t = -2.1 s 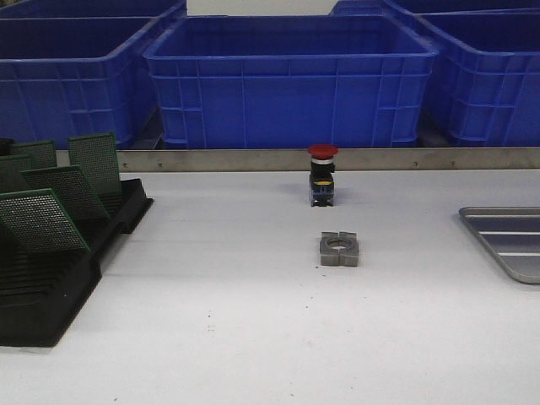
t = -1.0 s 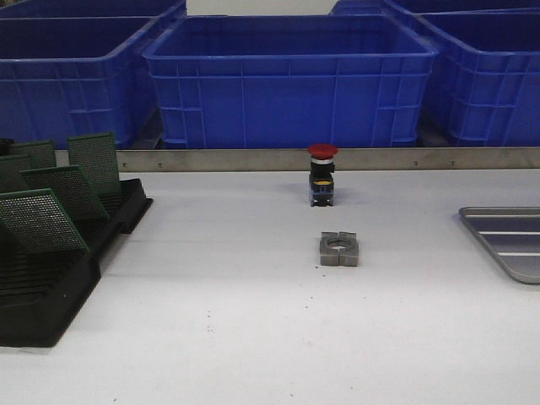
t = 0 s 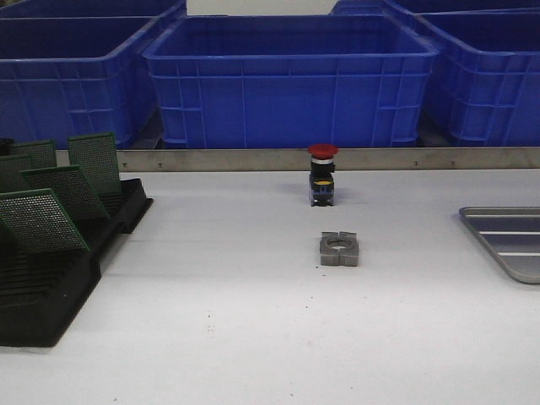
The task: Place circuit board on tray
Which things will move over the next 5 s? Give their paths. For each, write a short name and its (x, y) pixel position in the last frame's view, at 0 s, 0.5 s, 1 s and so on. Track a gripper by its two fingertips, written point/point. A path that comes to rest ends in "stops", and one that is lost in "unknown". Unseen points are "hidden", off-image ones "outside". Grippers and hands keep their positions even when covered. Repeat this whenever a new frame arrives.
green perforated circuit board: hidden hidden hidden hidden hidden hidden (256, 171) (266, 170) (267, 165) stops
robot's left gripper: outside outside outside outside outside (54, 143)/(54, 143) (250, 155)/(250, 155) (263, 145)/(263, 145) stops
robot's right gripper: outside outside outside outside outside outside outside outside outside (487, 137)/(533, 169) (346, 101)/(360, 141)

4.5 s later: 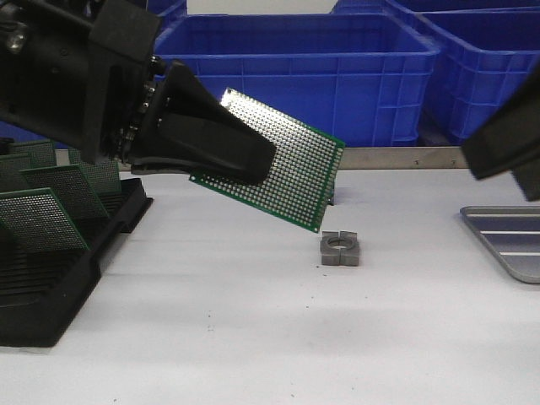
green perforated circuit board: (269, 161) (267, 163) (266, 164) (283, 165) (377, 166) (471, 167) (528, 193) (530, 231) stops
robot's left gripper: (263, 145)/(263, 145) (263, 145)/(263, 145) (263, 145)/(263, 145) (258, 152)/(281, 129) (213, 94)/(232, 57) (182, 62)/(197, 23) (183, 62)/(197, 23) (181, 66)/(195, 33) (96, 116)/(84, 142) (19, 167)/outside (34, 211)/(24, 229)
robot's right gripper: (487, 137)/(533, 169) (346, 101)/(360, 141) (308, 151)/(313, 165) (309, 157)/(309, 158) (365, 154)/(365, 154) (516, 150)/(517, 150) outside outside outside outside (536, 160)/outside

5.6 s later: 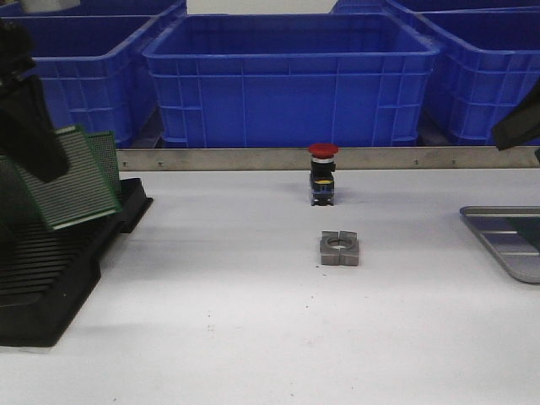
green perforated circuit board: (66, 178) (219, 80) (255, 92) (292, 103) (406, 128) (515, 173) (524, 216) (516, 241) stops
robot's left gripper: (59, 162)/(59, 162) (210, 59)/(210, 59) (298, 80)/(298, 79) (301, 75)/(305, 71) (265, 46)/(280, 36) (256, 45)/(270, 34) (257, 45)/(270, 34) outside outside outside outside
robot's right gripper: (515, 132)/outside (411, 101)/(414, 113) (321, 126)/(322, 129) (318, 121)/(318, 121) (406, 139)/(406, 139) outside outside outside outside outside outside

